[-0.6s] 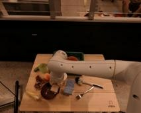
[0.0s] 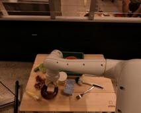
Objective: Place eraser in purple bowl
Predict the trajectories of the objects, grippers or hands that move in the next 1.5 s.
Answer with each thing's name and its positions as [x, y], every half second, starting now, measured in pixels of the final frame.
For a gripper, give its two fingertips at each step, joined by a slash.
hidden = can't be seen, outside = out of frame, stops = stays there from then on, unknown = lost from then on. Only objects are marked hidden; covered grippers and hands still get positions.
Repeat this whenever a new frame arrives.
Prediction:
white rectangular eraser: [51, 87] [49, 88] [49, 89] [50, 90]
robot's right gripper: [53, 87]/[52, 87] [54, 88]/[46, 88] [57, 88]/[40, 88] [57, 88]/[40, 89]

